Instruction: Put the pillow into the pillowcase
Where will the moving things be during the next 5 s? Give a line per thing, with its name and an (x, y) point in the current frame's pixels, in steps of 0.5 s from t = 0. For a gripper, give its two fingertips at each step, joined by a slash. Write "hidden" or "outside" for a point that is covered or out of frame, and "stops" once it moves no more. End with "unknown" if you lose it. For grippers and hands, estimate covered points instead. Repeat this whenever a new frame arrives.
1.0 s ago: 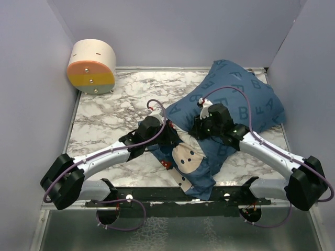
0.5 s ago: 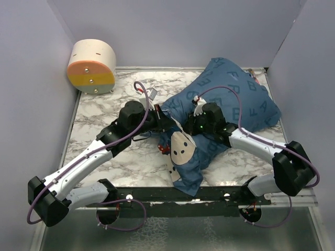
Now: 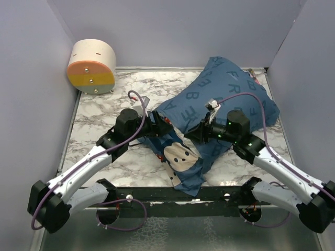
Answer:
blue cartoon-print pillowcase: (214, 118) (212, 117) (213, 116) (214, 115) stops
robot's left gripper: (163, 127)/(173, 127) (178, 141)/(184, 142) (187, 141)/(187, 141) (186, 128)/(192, 130) (166, 124)/(168, 125) (173, 133)/(176, 134) (180, 124)/(184, 125) (180, 120)/(186, 121) (180, 117)/(185, 118) (147, 115)/(160, 119) (127, 102)/(139, 100)
robot's right gripper: (185, 134)/(188, 131) (192, 137)/(194, 136) (189, 138)/(191, 138) (183, 139)/(186, 138) (190, 130)/(196, 121) (190, 132)/(193, 131) (186, 134)/(186, 133) (195, 132)/(197, 131) (185, 133)/(186, 131) (183, 146)/(189, 130) (154, 166)/(151, 143)

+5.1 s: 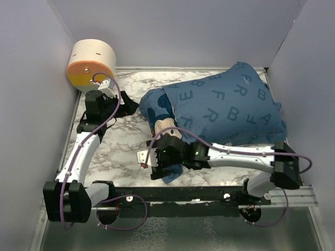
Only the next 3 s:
blue cartoon-print pillowcase: (215, 113) (209, 103) (199, 92) (180, 87) (207, 102) (205, 101) (204, 100)
robot's left gripper: (125, 106)/(138, 104) (107, 112)/(124, 112) (86, 114)/(105, 110) (89, 112)/(108, 109) (115, 111)/(131, 112) (129, 81)/(143, 84) (130, 73)/(144, 77)
robot's right gripper: (155, 168)/(152, 147) (172, 142)/(172, 140) (122, 63)/(122, 62) (248, 40)/(256, 40) (207, 74)/(225, 67) (203, 90)/(217, 83) (215, 81)/(232, 74)

